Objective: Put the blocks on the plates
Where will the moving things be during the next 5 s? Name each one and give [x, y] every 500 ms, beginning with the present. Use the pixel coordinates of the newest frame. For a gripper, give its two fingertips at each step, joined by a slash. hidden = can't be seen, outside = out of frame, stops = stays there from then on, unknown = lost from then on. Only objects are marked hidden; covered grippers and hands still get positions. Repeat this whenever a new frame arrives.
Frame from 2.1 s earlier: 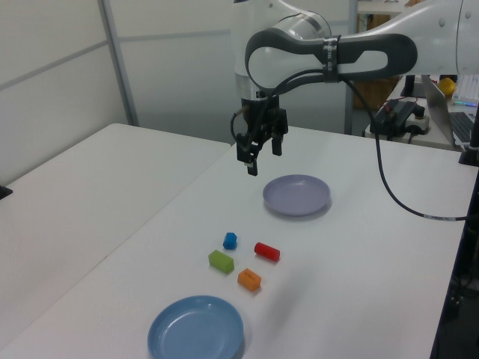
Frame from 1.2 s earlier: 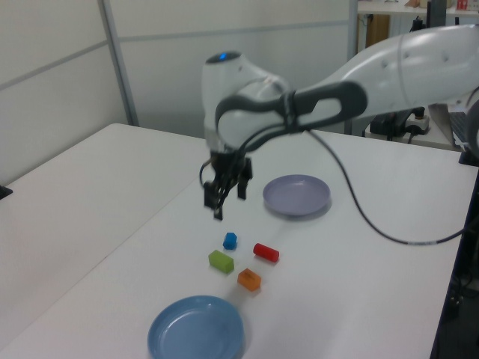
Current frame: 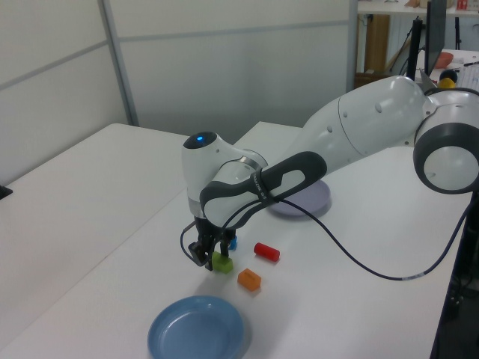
green block: [220, 262] [219, 261] [215, 260] [196, 306] [189, 314] [192, 317] stops
orange block: [249, 280] [249, 280] [249, 280] [249, 280] [249, 280] [249, 280] [250, 279] [251, 277] [246, 270] [218, 305] [195, 337]
gripper: [226, 255]/[210, 269] [222, 257]/[213, 264] [216, 253]/[208, 261] [197, 298]/[190, 309] [187, 301]/[175, 318] [213, 256]/[192, 283] [259, 251]/[237, 275] [262, 270]/[250, 285] [256, 269]/[250, 278] [229, 295]/[224, 307] [200, 333]/[196, 347]

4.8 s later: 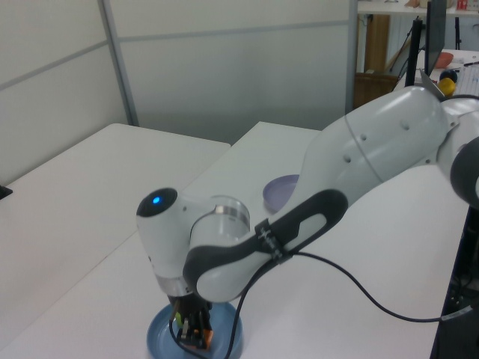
orange block: [199, 338] [186, 336] stops
blue block: hidden hidden [230, 241] [230, 241] [230, 241] [229, 240] [236, 214] [262, 192] [277, 192] [278, 194] hidden
gripper: [208, 330]/[203, 344] [194, 326]/[188, 343] [206, 269]/[189, 298] [243, 224]/[225, 246] [248, 232]/[238, 253] [239, 237]/[234, 248] [236, 221]/[231, 231] [275, 190]/[268, 197] [287, 193]/[280, 200] [288, 186]/[273, 200] [287, 197]/[269, 211]

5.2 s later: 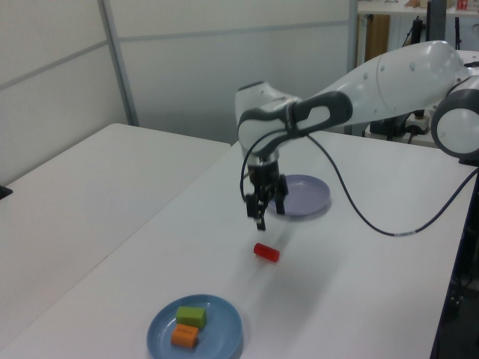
red cylinder: [267, 252] [267, 252] [269, 234] [272, 200] [290, 199] stops
gripper: [281, 216]/[263, 231] [268, 248]/[253, 264] [265, 251]/[259, 258] [269, 199]/[263, 205] [287, 194]/[282, 201] [288, 197]/[283, 204] [286, 185]/[273, 201] [258, 177]/[241, 194] [253, 158]/[233, 176] [269, 151]/[248, 169] [295, 132]/[274, 150]

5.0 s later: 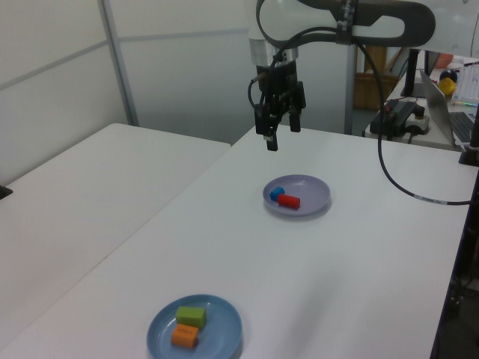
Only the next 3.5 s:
gripper: [295, 132]/[274, 150] [285, 143]/[262, 167] [280, 137]/[256, 159] [280, 133]/[255, 154] [280, 136]/[254, 157] [281, 136]/[255, 154] [281, 136]/[255, 155] [278, 138]/[252, 157]

